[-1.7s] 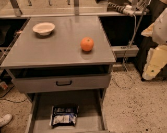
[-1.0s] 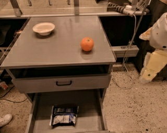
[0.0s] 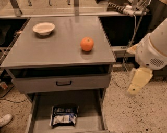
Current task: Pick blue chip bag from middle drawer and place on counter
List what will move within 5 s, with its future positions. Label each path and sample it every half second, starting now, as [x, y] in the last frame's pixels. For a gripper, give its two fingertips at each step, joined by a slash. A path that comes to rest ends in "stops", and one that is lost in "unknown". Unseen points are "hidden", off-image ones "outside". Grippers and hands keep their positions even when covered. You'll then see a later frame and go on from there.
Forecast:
robot gripper: [129, 95]/[127, 51] [111, 113]/[111, 68] [101, 121]/[102, 78] [95, 124]/[96, 83] [89, 127]/[91, 88] [85, 130]/[87, 93] [82, 132]/[85, 95] [78, 131]/[82, 97] [72, 125]/[76, 95] stops

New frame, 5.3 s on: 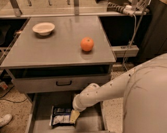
blue chip bag: [64, 116] [64, 116] [64, 116] [64, 116] [64, 116] [63, 117] [63, 117] [63, 117] [63, 116] [61, 115] [60, 114]
robot gripper: [71, 123]/[75, 95] [71, 125]/[74, 97] [70, 127]/[73, 100] [68, 129]/[73, 103] [68, 127]/[72, 107] [68, 123]/[71, 112] [68, 121]/[70, 115] [68, 120]/[70, 115] [68, 119]/[70, 115] [67, 118]/[69, 114] [66, 117]/[68, 113]

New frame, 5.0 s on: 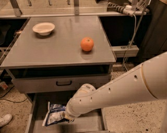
blue chip bag: [60, 114] [61, 113] [62, 113] [62, 110] [62, 104] [62, 99] [60, 88] [57, 79] [56, 77] [50, 67] [44, 59]
robot gripper: [66, 117]/[68, 113] [66, 117]/[68, 112] [67, 116]/[69, 112] [67, 114]/[69, 109] [68, 107]/[70, 102] [67, 101]/[69, 97] [67, 91]/[68, 87] [64, 84]/[66, 79] [63, 81]/[65, 77] [59, 71]/[61, 66] [54, 62]/[56, 57]

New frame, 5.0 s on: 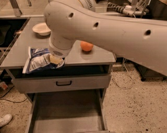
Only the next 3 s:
blue chip bag: [44, 59] [45, 56] [42, 49] [42, 48] stops
robot gripper: [54, 62]/[56, 57] [54, 59]/[56, 54] [51, 52]/[53, 47] [50, 50]/[52, 46] stops

